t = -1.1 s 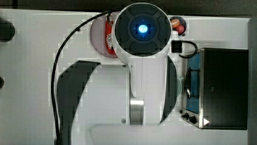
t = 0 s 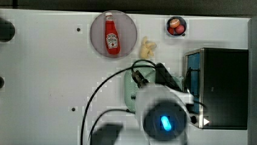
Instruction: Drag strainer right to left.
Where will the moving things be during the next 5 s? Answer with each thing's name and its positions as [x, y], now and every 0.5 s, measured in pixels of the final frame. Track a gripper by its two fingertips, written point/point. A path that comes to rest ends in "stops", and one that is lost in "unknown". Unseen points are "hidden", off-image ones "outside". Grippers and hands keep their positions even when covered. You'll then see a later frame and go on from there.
green oval strainer: [141, 89] [141, 89] [141, 89] [134, 88] [126, 87] [117, 87] [96, 93] [86, 89] [78, 85] [69, 83] [61, 86]
gripper: [153, 99]/[139, 79] [138, 102]/[132, 85] [137, 92]/[134, 75] [129, 93]/[126, 78] [121, 93]/[119, 77] [107, 92]/[106, 76] [85, 100]/[85, 84] [73, 95]/[73, 79] [65, 86]/[66, 70] [57, 88]/[58, 72] [51, 92]/[51, 76]

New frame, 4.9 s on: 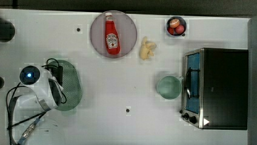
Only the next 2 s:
green oval strainer: [63, 85] [55, 87] stops
gripper: [54, 92]/[54, 76] [46, 93]/[46, 76] [58, 92]/[55, 76] [82, 69]/[70, 48] [179, 76]/[167, 50]

